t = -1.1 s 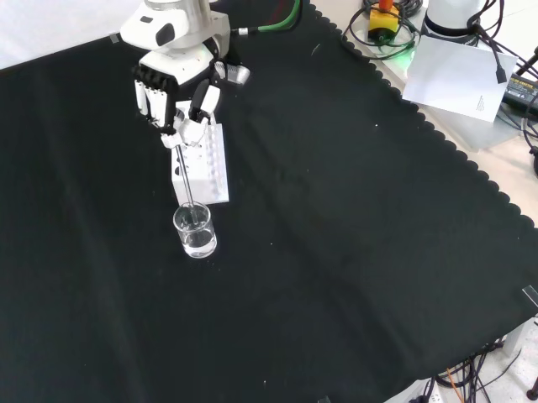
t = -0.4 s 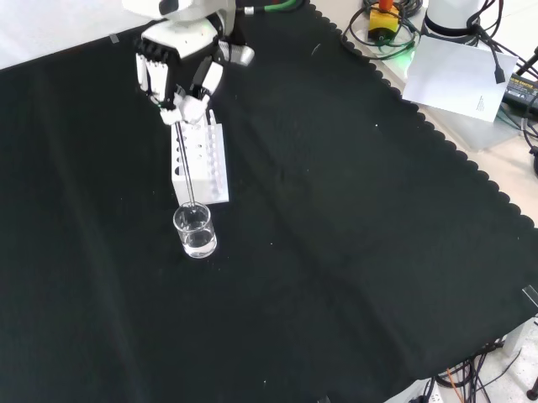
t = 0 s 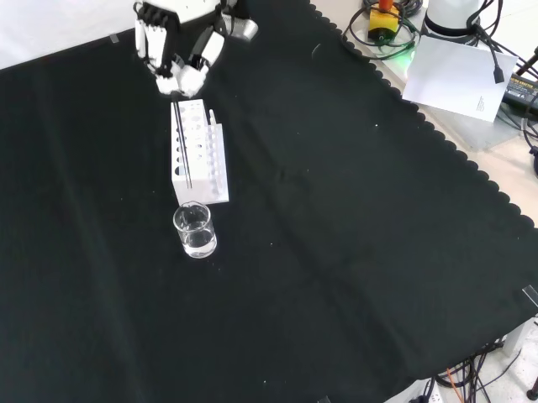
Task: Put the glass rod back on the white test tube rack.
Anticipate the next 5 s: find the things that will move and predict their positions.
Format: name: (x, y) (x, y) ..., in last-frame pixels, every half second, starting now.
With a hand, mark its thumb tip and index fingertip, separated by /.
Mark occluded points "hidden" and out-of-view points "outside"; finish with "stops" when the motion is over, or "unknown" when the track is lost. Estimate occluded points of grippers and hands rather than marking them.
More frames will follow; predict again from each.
glass rod: (182, 136) (169, 101) (162, 75) (159, 56) (169, 58) (180, 59) (186, 63) (185, 73) (186, 79) (187, 84) (187, 89)
white five-fingered robot hand: (185, 86)/(167, 87) (172, 49)/(153, 47) (164, 23)/(146, 19) (160, 5)/(143, 1) (171, 8)/(154, 4) (182, 11)/(165, 7) (189, 17)/(171, 14) (187, 27)/(170, 25) (187, 34)/(170, 32) (188, 40)/(171, 38) (188, 46)/(171, 44)

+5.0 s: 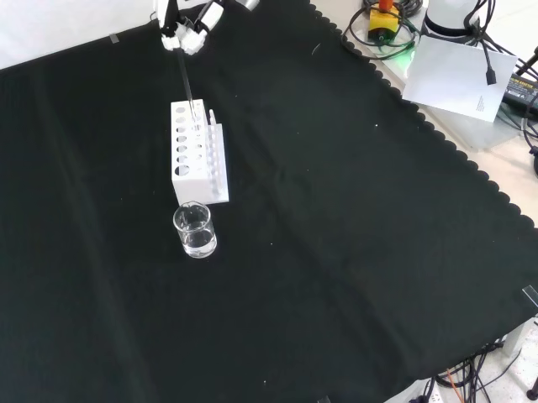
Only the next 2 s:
glass rod: (187, 89) (188, 98) (189, 106) (190, 113) (189, 114)
white five-fingered robot hand: (188, 46)/(171, 44) (189, 56)/(172, 55) (189, 67)/(173, 66) (189, 74)/(172, 73) (190, 69)/(167, 66)

